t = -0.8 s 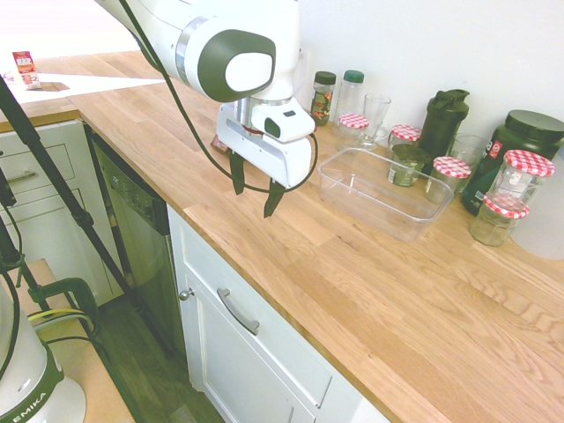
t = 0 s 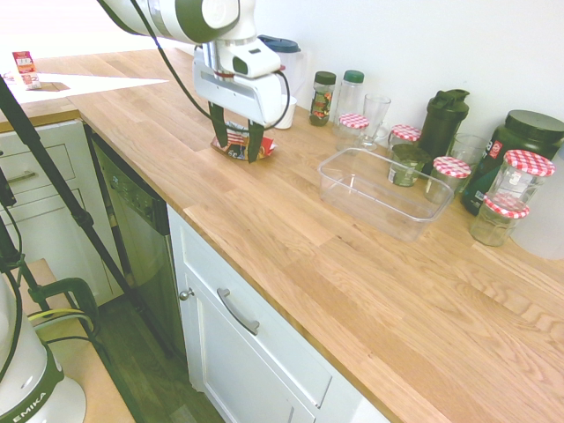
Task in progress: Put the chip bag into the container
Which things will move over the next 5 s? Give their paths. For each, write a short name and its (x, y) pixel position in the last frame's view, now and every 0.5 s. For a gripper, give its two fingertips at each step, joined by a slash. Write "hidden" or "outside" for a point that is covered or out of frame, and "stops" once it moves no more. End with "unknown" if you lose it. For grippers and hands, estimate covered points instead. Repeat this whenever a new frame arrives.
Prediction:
colorful chip bag: (243, 144) (243, 144) (243, 144) (243, 144) (244, 145) (247, 145) (259, 127) (310, 104) (347, 138) (362, 168) (368, 182)
gripper: (249, 152)/(223, 138) (230, 133)/(205, 124) (233, 129)/(209, 122) (238, 133)/(214, 126) (232, 138)/(218, 134) (225, 138)/(219, 136) (231, 122)/(231, 122) (278, 76)/(278, 76) (327, 114)/(327, 114) (335, 161)/(335, 161) (338, 166)/(338, 166)

